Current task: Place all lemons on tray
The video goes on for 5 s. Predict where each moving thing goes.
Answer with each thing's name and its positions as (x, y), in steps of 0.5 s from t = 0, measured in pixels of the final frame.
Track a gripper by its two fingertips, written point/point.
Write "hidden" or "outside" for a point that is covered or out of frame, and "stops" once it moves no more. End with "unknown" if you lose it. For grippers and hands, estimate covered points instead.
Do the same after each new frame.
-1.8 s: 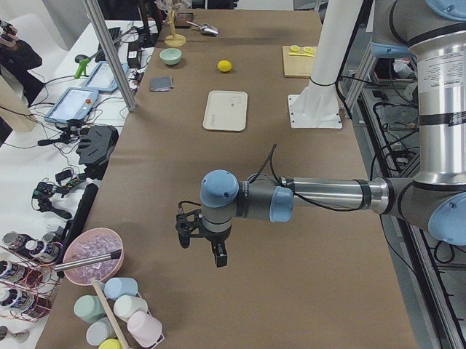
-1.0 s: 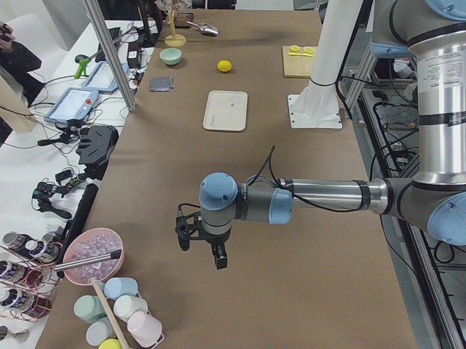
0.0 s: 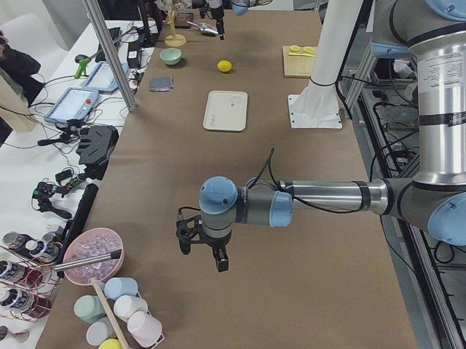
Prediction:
yellow lemon: (224, 66) (224, 66) (224, 66) (224, 66) (223, 67) (219, 68) (215, 69) (221, 81) (225, 88) (229, 93) (229, 93)
left gripper: (223, 271)/(223, 267) (220, 270)/(220, 266) (217, 267)/(217, 263) (205, 240)/(205, 236) (197, 223)/(197, 219) (195, 220)/(195, 215) (193, 216)/(193, 212) (195, 214)/(194, 208) (197, 214)/(197, 207) (201, 214)/(200, 207) (205, 213)/(204, 206)
right gripper: (222, 40)/(222, 37) (221, 51)/(221, 48) (221, 62)/(221, 59) (225, 67)/(224, 63) (226, 70)/(225, 65) (222, 71)/(221, 66) (219, 72)/(218, 67) (225, 83)/(223, 78) (230, 90)/(228, 86) (234, 94)/(232, 90) (229, 91)/(228, 86)

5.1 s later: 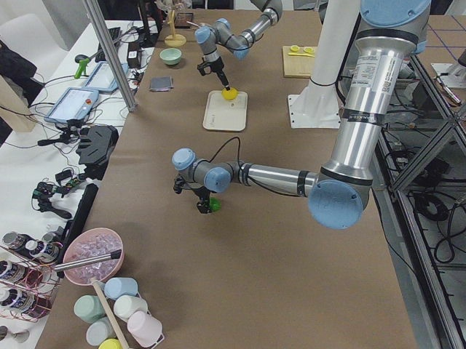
green lime: (212, 204) (211, 189) (211, 174) (212, 158) (217, 141) (222, 124) (226, 111) (228, 112) (227, 115) (225, 118) (224, 120)
left gripper: (205, 213)/(205, 206) (206, 198)/(206, 190) (207, 182)/(208, 175) (209, 166)/(210, 159) (215, 148)/(216, 141) (220, 129)/(221, 123) (225, 116)/(226, 110) (227, 117)/(228, 112) (222, 120)/(223, 114) (218, 122)/(219, 116) (209, 138)/(212, 130)
right gripper: (229, 90)/(227, 86) (227, 73)/(226, 69) (225, 56)/(224, 52) (224, 41)/(223, 37) (224, 31)/(224, 27) (225, 20)/(224, 17) (225, 12)/(225, 9) outside outside outside outside

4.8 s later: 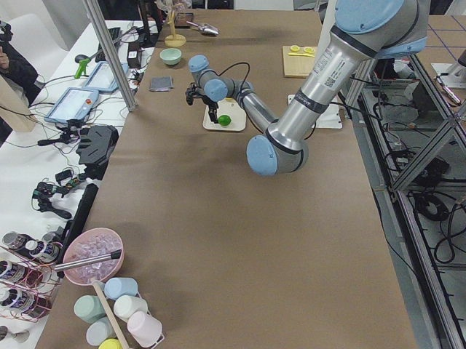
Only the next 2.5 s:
left gripper: (215, 123)/(216, 117) (202, 159)/(207, 148) (189, 194)/(197, 178) (188, 226)/(197, 211) (199, 254)/(204, 246) (206, 273)/(210, 268)

